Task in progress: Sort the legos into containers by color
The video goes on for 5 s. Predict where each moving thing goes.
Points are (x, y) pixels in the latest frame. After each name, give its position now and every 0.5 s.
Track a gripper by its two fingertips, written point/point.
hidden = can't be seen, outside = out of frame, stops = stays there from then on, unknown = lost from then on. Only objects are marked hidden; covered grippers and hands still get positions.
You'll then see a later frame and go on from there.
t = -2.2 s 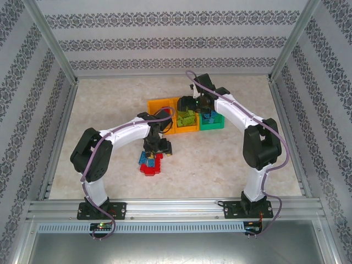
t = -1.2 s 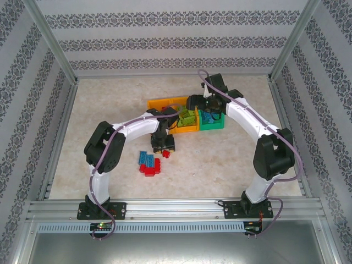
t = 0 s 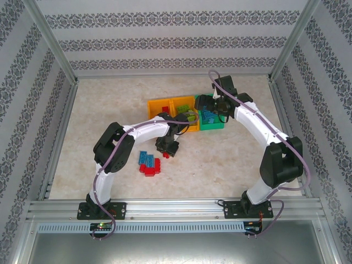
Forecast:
small red lego brick: (166, 155) (164, 129) (159, 114) (158, 118) stops
red lego brick: (157, 164) (157, 164) (157, 164) (157, 164) (157, 164) hidden (161, 162) hidden hidden hidden (162, 154)
red lego brick: (150, 172) (150, 172) (150, 172) (150, 172) (150, 172) (150, 172) (154, 169) stops
robot's left gripper: (164, 153)/(170, 155) (163, 131)/(168, 132) (155, 111)/(162, 112) (145, 113)/(165, 112) (126, 124)/(145, 119) (125, 124)/(144, 118) (126, 126)/(144, 120) stops
robot's right gripper: (199, 105)/(216, 109) (203, 111)/(221, 115) (194, 135)/(212, 134) (163, 162)/(175, 153) (151, 168)/(163, 158) (154, 169)/(164, 162) (166, 164)/(177, 158) (165, 167)/(175, 158) (162, 167)/(170, 155) (166, 167)/(169, 160) (171, 163)/(172, 160)

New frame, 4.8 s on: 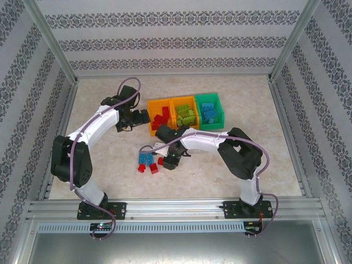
red lego brick: (161, 161) (164, 143) (161, 112) (159, 115) (157, 116) (157, 117) (157, 117) hidden (157, 117) stops
red lego brick: (154, 168) (154, 168) (154, 168) (154, 168) (154, 168) (154, 168) (157, 163) (160, 127) (162, 115) stops
robot's left gripper: (126, 127)/(145, 121) (122, 129)/(141, 123) (125, 143)/(143, 136) (141, 159)/(160, 152) (149, 170)/(164, 164) (150, 172)/(163, 167) (154, 169)/(160, 167) (158, 123)/(164, 122) (158, 113)/(165, 112) (150, 111)/(166, 108) (119, 117)/(138, 110)
robot's right gripper: (168, 167)/(170, 162) (170, 150)/(172, 147) (163, 121)/(166, 120) (159, 117)/(168, 118) (164, 112)/(174, 113) (184, 109)/(195, 112) (190, 109)/(201, 112) (193, 125)/(204, 126) (187, 134)/(198, 133) (168, 150)/(178, 144) (147, 158)/(157, 151)

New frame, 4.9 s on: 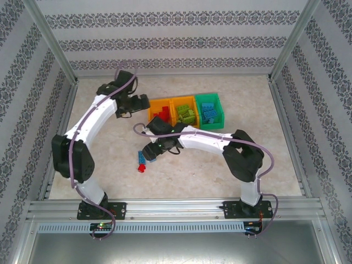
blue lego brick: (151, 155) (154, 153) (157, 152) (156, 152) (154, 153) (164, 145) (182, 130) (200, 115) (208, 111) (210, 114) (211, 114)
robot's left gripper: (126, 112)/(145, 106) (115, 124)/(133, 117) (115, 126)/(133, 118) (114, 129)/(132, 121) (113, 130)/(131, 122) (113, 131)/(131, 123) (112, 133)/(131, 124) (115, 135)/(134, 127) (129, 152)/(148, 150) (133, 159)/(149, 158) (137, 161)/(148, 160)
robot's right gripper: (147, 155)/(157, 148) (151, 162)/(160, 154) (161, 160)/(167, 155) (153, 156)/(162, 147) (157, 158)/(163, 152) (157, 160)/(164, 152) (160, 156)/(164, 151) (182, 124)/(187, 122) (210, 110)/(216, 110) (206, 111)/(217, 111) (205, 107)/(223, 108)

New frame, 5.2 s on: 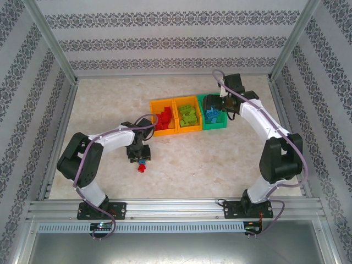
small red lego brick: (161, 118) (161, 118) hidden hidden hidden hidden (153, 119) stops
red lego brick: (159, 117) (159, 117) hidden hidden hidden hidden hidden (151, 117) stops
red lego brick: (164, 117) (164, 117) (164, 117) (164, 117) (163, 117) (160, 117) stops
blue lego brick: (211, 114) (210, 112) hidden hidden hidden hidden (202, 111) stops
blue lego brick: (142, 157) (145, 154) (173, 137) (200, 121) (210, 115) (207, 115) stops
orange plastic bin: (163, 117) (163, 117) (163, 117) (163, 117) (162, 117) (159, 116) (156, 116) stops
orange plastic bin: (188, 114) (188, 114) (188, 114) (188, 114) (186, 114) (183, 114) (180, 114) stops
green plastic bin: (212, 111) (212, 111) (212, 111) (212, 111) (211, 111) (208, 112) (205, 112) stops
robot's left gripper: (139, 161)/(146, 161) (143, 156)/(149, 156) (180, 138)/(185, 138) (208, 114)/(213, 114) (209, 115)/(213, 115) (203, 111)/(208, 111) (198, 108)/(205, 107) (191, 107)/(207, 105) (141, 133)/(161, 135) (127, 164)/(145, 166) (135, 166)/(147, 168)
robot's right gripper: (207, 104)/(225, 106) (217, 111)/(235, 114) (223, 118)/(241, 122) (227, 124)/(244, 130) (222, 118)/(236, 123) (215, 113)/(224, 116) (212, 115)/(222, 118) (208, 120)/(220, 122) (209, 123)/(223, 124) (210, 123)/(226, 125) (212, 120)/(228, 123)

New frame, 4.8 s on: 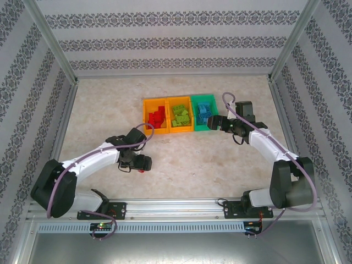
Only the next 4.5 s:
small red lego brick: (142, 168) (141, 169) (147, 151) (153, 131) (158, 114) stops
robot's left gripper: (133, 165)/(147, 167) (137, 167)/(146, 169) (146, 149)/(150, 150) (152, 107)/(156, 107) (145, 106)/(163, 106) (121, 119)/(141, 118) (101, 123)/(121, 121) (99, 127)/(118, 125) (103, 124)/(122, 124) (104, 124)/(122, 124)
robot's right gripper: (210, 122)/(226, 124) (214, 121)/(230, 124) (214, 121)/(231, 125) (215, 122)/(232, 126) (217, 121)/(234, 125) (232, 124)/(251, 127) (234, 122)/(253, 125) (232, 119)/(251, 122) stops

